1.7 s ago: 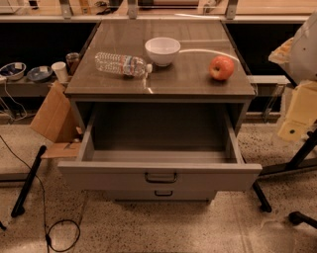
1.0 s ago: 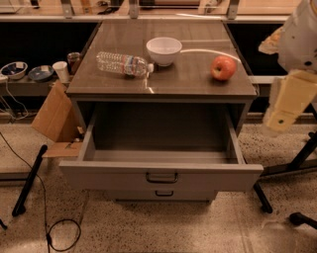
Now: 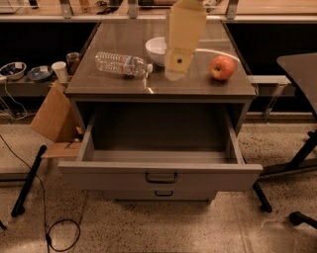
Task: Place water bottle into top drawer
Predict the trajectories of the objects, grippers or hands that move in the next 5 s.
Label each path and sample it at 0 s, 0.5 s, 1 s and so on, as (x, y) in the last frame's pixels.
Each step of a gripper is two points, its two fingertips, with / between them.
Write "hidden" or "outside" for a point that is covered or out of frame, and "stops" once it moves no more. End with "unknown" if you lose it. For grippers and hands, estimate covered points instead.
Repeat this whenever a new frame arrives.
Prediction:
robot gripper with yellow fingers: (174, 78)/(178, 3) (149, 71)/(151, 1) (135, 68)/(138, 2) (127, 67)/(130, 4) (118, 66)/(123, 6) (102, 75)/(112, 21) (96, 87)/(110, 35) (101, 93)/(129, 43) (105, 89)/(134, 45) (108, 84)/(136, 45) (110, 82)/(138, 48)

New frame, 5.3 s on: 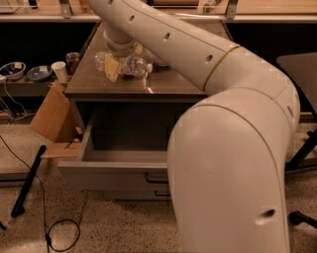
clear plastic water bottle: (123, 65) (123, 65) (123, 65) (120, 66) (117, 67) (116, 69) (116, 73) (116, 84) (112, 97) (105, 109) (98, 118)
robot gripper with yellow fingers: (113, 81)/(139, 50) (115, 82)/(138, 53) (115, 82)/(138, 54) (116, 81)/(134, 57) (117, 79)/(130, 60) (119, 80)/(128, 64) (122, 86)/(131, 69) (124, 98)/(132, 80) (120, 111)/(128, 92) (113, 123)/(121, 103) (105, 132)/(114, 113)

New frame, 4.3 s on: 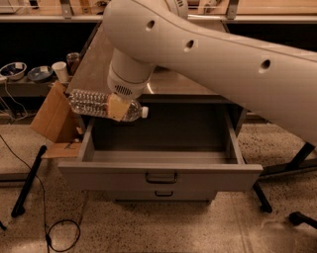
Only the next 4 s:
clear plastic water bottle: (107, 106) (100, 115) (94, 124) (91, 131) (96, 134) (101, 137) (106, 138) (115, 143) (121, 146)
robot gripper with yellow fingers: (115, 120)/(123, 100) (108, 129)/(116, 110) (100, 137)/(109, 119) (96, 144)/(106, 126) (99, 146)/(109, 129) (102, 148)/(113, 132) (107, 149)/(118, 133) (106, 150)/(130, 130) (98, 152)/(142, 123)

